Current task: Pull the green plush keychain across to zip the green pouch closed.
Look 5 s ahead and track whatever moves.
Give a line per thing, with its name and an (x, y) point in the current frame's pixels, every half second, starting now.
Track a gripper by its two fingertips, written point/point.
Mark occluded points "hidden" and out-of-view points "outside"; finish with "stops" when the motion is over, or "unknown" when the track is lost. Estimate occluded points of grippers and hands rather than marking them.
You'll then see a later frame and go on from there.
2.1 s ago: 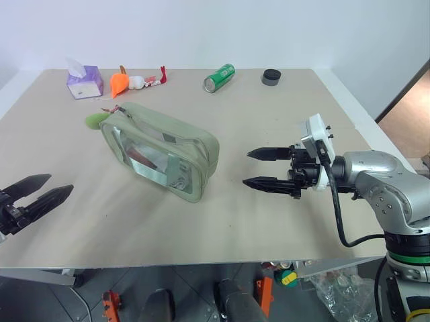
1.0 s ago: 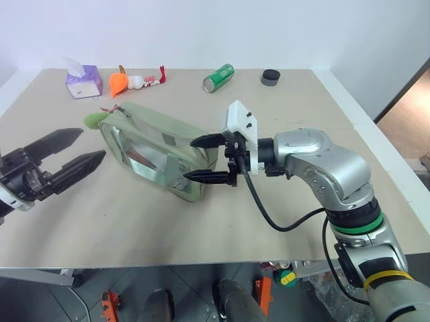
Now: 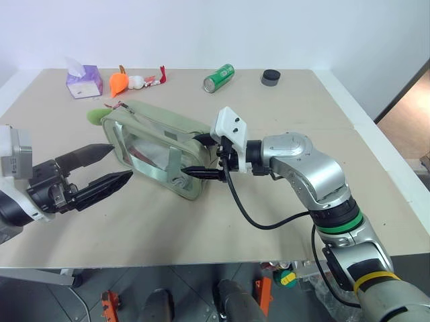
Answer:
green zippered pouch: (160, 149) (159, 150) (178, 153) (201, 156) (196, 156) (197, 156) (197, 156) (196, 158) stops
green plush keychain: (100, 116) (98, 119) (115, 131) (137, 146) (132, 147) (132, 148) stops
left gripper: (115, 146)/(133, 172) (120, 147)/(139, 173) (124, 146)/(142, 173) (126, 146)/(144, 173) (128, 145)/(145, 171) (129, 143)/(146, 168) (130, 143)/(147, 166) (112, 141)/(131, 156) (103, 147)/(123, 157) (120, 151)/(138, 166) (123, 150)/(137, 161)
right gripper: (191, 138)/(181, 170) (194, 149)/(183, 169) (220, 152)/(213, 163) (252, 152)/(247, 160) (251, 149)/(247, 163) (256, 150)/(253, 169) (257, 151)/(255, 172) (253, 156)/(248, 168) (251, 159)/(244, 166) stops

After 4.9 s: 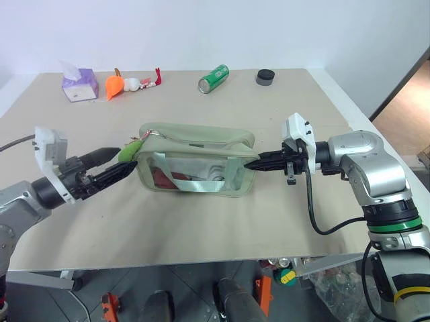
green plush keychain: (130, 151) (132, 150) (137, 125) (168, 130) (167, 134) (165, 134) (165, 135) (163, 144) (163, 140) stops
left gripper: (121, 149)/(138, 162) (132, 155)/(136, 157) (136, 128)/(139, 131) (167, 135)/(171, 138) (144, 120)/(162, 142) (118, 148)/(137, 167) (138, 148)/(154, 164) (144, 150)/(147, 153) (133, 144)/(143, 154) (131, 153)/(142, 164) (137, 156)/(146, 162)

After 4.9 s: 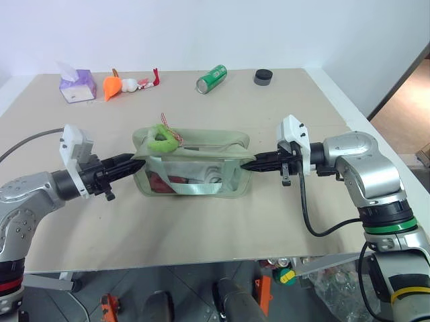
green zippered pouch: (191, 162) (191, 164) (191, 166) (194, 165) (198, 165) (199, 164) (199, 164) (199, 164) (201, 163) (204, 164) (207, 166)
green plush keychain: (163, 139) (162, 142) (162, 144) (164, 143) (167, 142) (168, 142) (168, 138) (169, 137) (213, 122) hidden hidden
left gripper: (137, 155)/(146, 162) (139, 161)/(145, 165) (141, 163)/(144, 166) (144, 162)/(147, 165) (146, 160)/(149, 163) (147, 160)/(150, 162) (147, 160)/(150, 162) (147, 160)/(150, 162) (149, 159)/(153, 161) (153, 159)/(156, 162) (157, 161)/(160, 163)
right gripper: (247, 159)/(240, 166) (247, 159)/(240, 167) (241, 156)/(235, 168) (218, 143)/(217, 168) (195, 131)/(198, 168) (175, 118)/(179, 161) (167, 123)/(169, 149) (173, 134)/(173, 146) (217, 119)/(216, 127) (251, 133)/(250, 140) (261, 160)/(260, 167)

